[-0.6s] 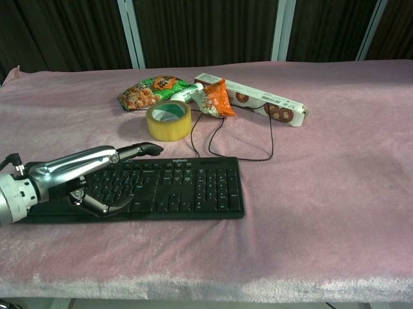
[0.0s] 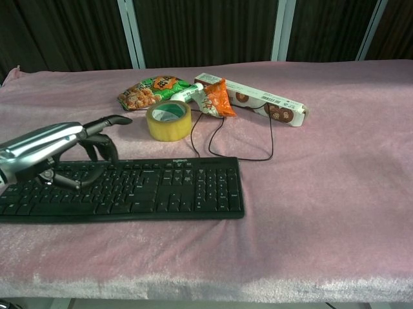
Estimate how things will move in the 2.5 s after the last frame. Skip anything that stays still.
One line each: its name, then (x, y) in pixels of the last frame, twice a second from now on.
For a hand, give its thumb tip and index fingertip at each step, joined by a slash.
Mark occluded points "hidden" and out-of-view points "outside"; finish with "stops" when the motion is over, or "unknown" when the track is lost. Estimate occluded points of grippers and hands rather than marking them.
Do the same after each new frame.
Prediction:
five-fingered robot hand: (103, 168)/(132, 120) (0, 190)/(25, 167) (0, 207)/(21, 184) (0, 208)/(20, 184) (0, 209)/(21, 185) outside

